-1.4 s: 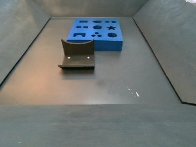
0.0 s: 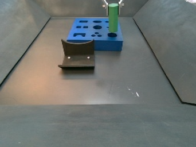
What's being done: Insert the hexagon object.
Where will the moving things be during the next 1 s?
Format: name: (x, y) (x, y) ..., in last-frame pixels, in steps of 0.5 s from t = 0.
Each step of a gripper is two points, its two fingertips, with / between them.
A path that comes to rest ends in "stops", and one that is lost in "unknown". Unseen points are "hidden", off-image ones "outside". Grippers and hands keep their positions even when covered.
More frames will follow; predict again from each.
green hexagonal peg: (113, 18) (114, 22) (114, 23)
robot gripper: (107, 16)/(119, 15) (108, 19)/(120, 19) (108, 20)/(120, 21)

